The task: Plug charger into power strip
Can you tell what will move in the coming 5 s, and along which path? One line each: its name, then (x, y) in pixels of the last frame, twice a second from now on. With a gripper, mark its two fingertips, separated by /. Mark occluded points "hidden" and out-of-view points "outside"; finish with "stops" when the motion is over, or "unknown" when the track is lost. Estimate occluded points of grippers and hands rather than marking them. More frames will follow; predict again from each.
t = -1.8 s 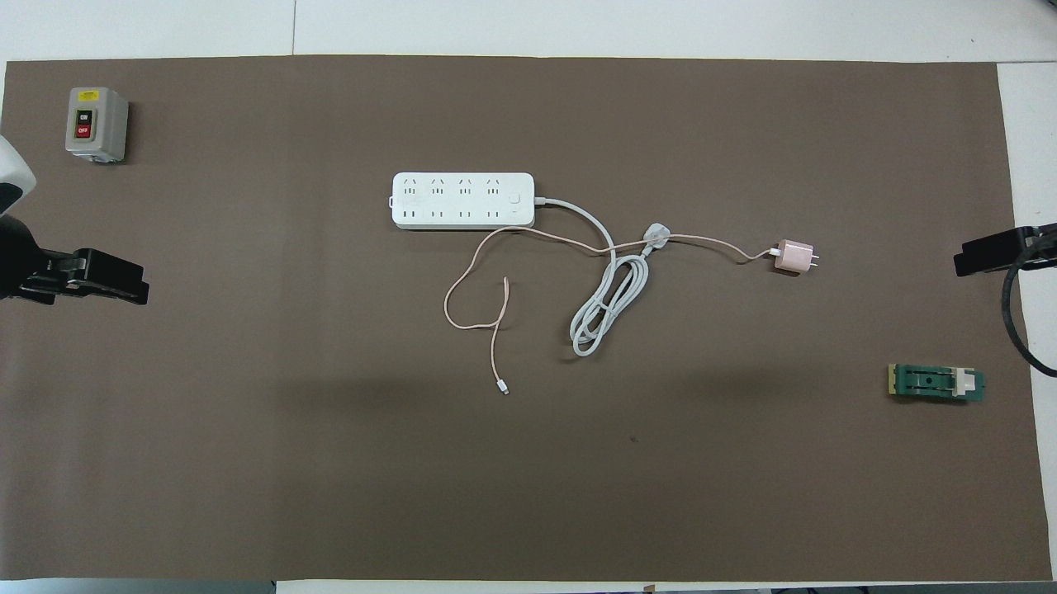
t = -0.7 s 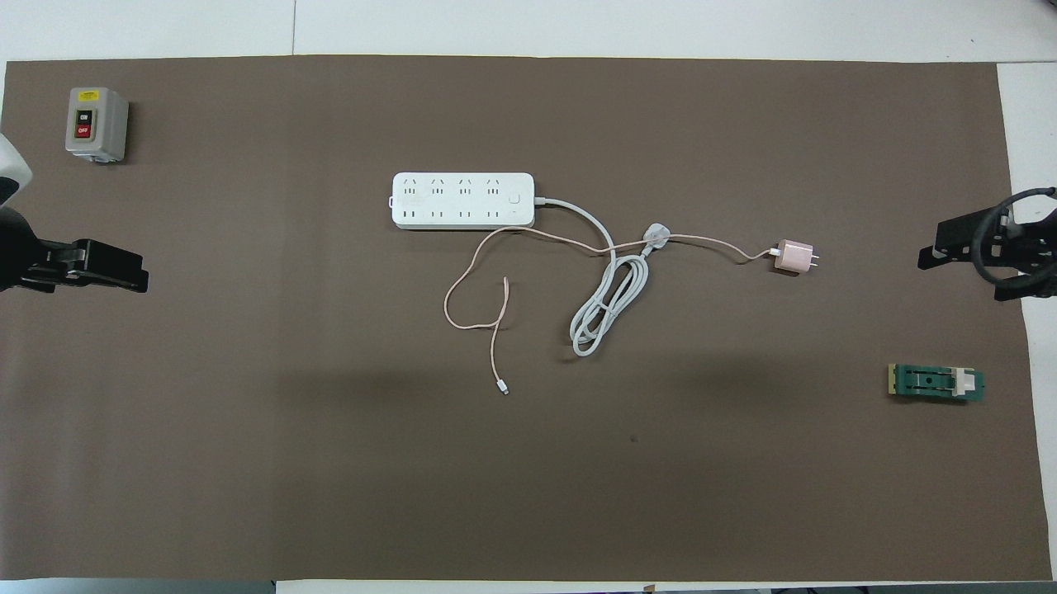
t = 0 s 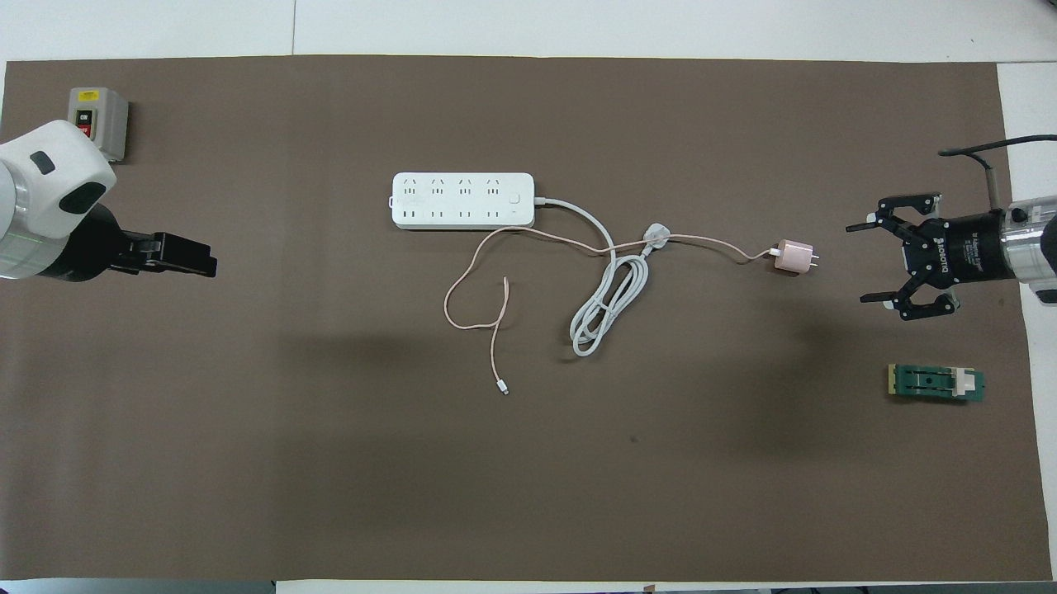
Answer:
pink charger with cable: (794, 256) (794, 256) (794, 256) (794, 259) (792, 263) (792, 265) (773, 238) (703, 226) (622, 223) (567, 217) (540, 210)
robot's left gripper: (209, 267)/(137, 265) (198, 263)/(138, 259) (292, 266)/(274, 285) (443, 219)/(459, 255) (513, 215)/(525, 242) (526, 226)/(523, 247) stops
robot's right gripper: (861, 294)/(848, 230) (825, 298)/(821, 238) (808, 302)/(805, 245) (801, 291)/(801, 235) (787, 280)/(786, 249) (787, 280)/(786, 249) (770, 258)/(769, 226) (720, 234)/(716, 198) (626, 246)/(618, 209) (568, 238)/(561, 200) (535, 233)/(531, 194)

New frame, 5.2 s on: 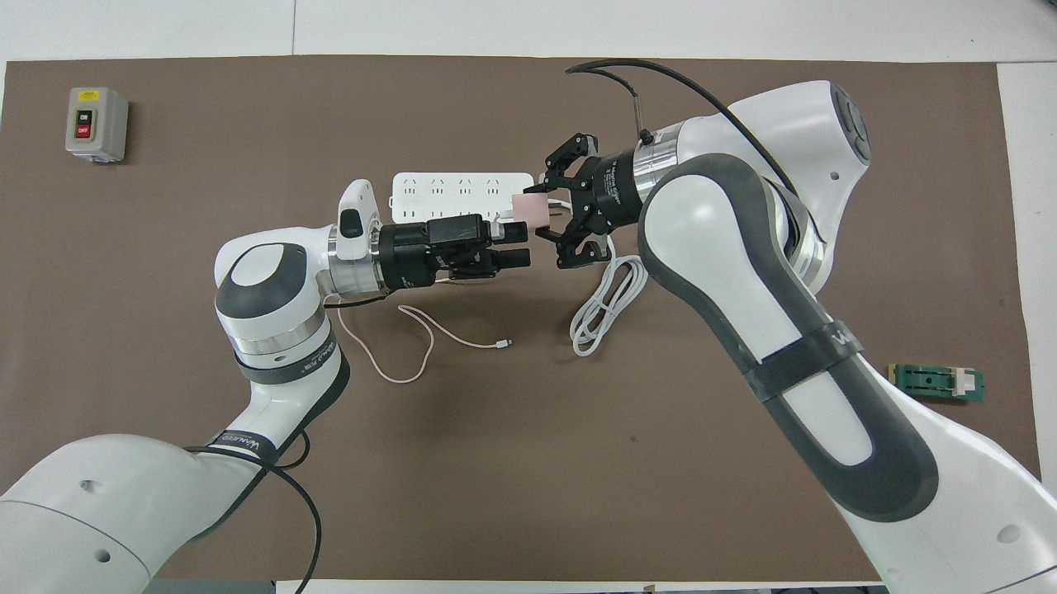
pink charger with cable: (530, 210) (527, 210) (520, 212) (518, 212) (512, 207) (505, 203) stops
robot's left gripper: (525, 229)/(528, 253) (523, 228)/(526, 252) (439, 219)/(453, 243) (380, 209)/(398, 233) (415, 180)/(426, 205) (476, 176)/(481, 202) (488, 189)/(492, 215) stops
robot's right gripper: (534, 233)/(530, 195) (532, 232)/(527, 192) (523, 236)/(518, 197) (523, 236)/(518, 197) (513, 225)/(509, 184) stops

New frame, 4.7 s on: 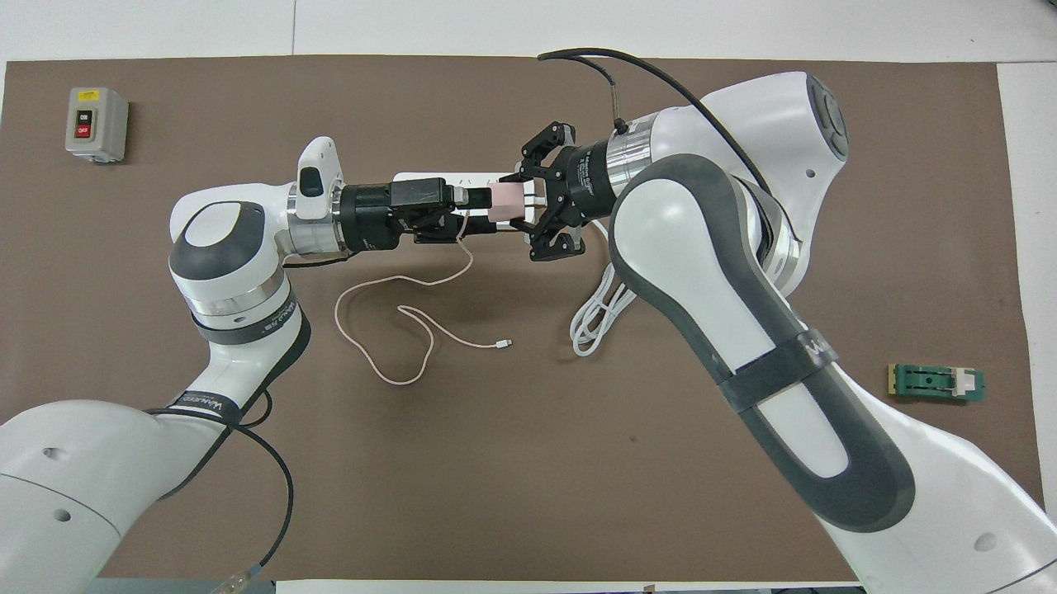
pink charger with cable: (505, 201) (505, 201) (505, 200) (498, 190) (425, 170) (296, 202) (225, 240) (222, 237) (248, 222) (328, 211) (381, 201)
robot's left gripper: (489, 195)/(493, 220) (490, 193)/(494, 216) (502, 200)/(503, 208) (501, 196)/(502, 204) (423, 162)/(420, 174) (288, 209)/(276, 222) (218, 243)/(200, 253) (219, 246)/(198, 256) (255, 214)/(237, 233) (345, 217)/(338, 239) (380, 186)/(379, 207)
robot's right gripper: (509, 224)/(506, 184) (509, 224)/(506, 184) (509, 221)/(506, 181) (514, 231)/(510, 169) (518, 235)/(513, 162) (589, 192)/(591, 118) (710, 209)/(690, 135) (807, 238)/(754, 185) (894, 228)/(822, 204) (985, 218)/(900, 222) (1040, 258)/(948, 267)

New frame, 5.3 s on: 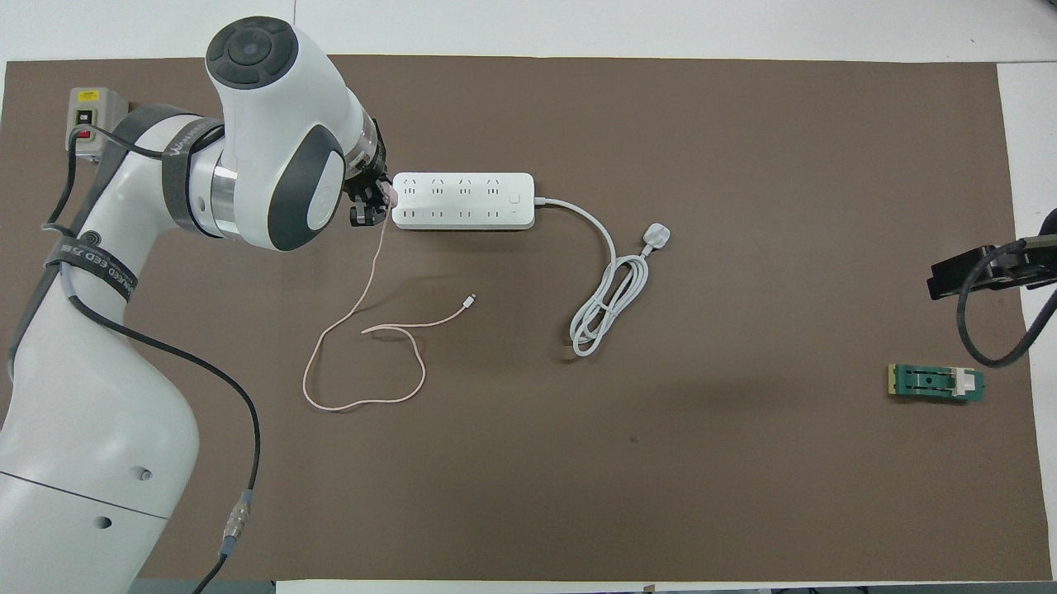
pink charger with cable: (385, 195) (399, 193) (400, 195) (401, 197) (403, 198) stops
robot's left gripper: (384, 184)/(384, 204) (402, 183)/(402, 203) (403, 186)/(403, 205) (404, 188)/(404, 208) (408, 190)/(408, 209) (407, 192)/(407, 211) (408, 192)/(407, 211) (411, 199)/(411, 218) (411, 200)/(411, 219) (412, 201)/(411, 220) (379, 162)/(378, 210)
robot's right gripper: (1027, 278)/(938, 288) outside/(965, 277) stops

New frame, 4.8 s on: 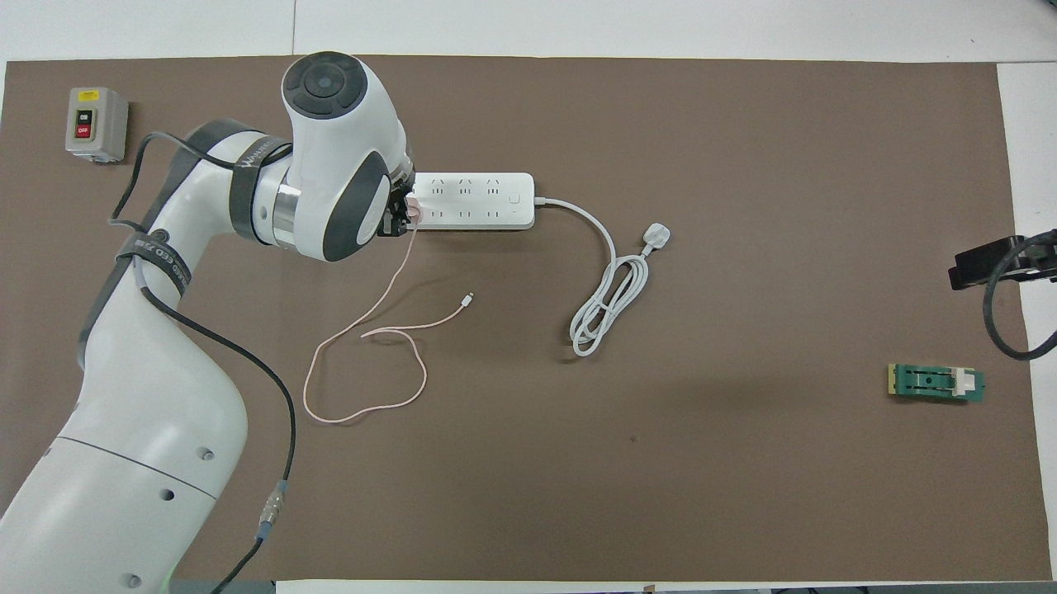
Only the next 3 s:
robot's left gripper: (404, 190)/(403, 218) (340, 132)/(340, 200) (217, 131)/(184, 201) (111, 175)/(37, 217) (50, 223)/outside (122, 245)/(33, 260) (129, 264)/(41, 264)

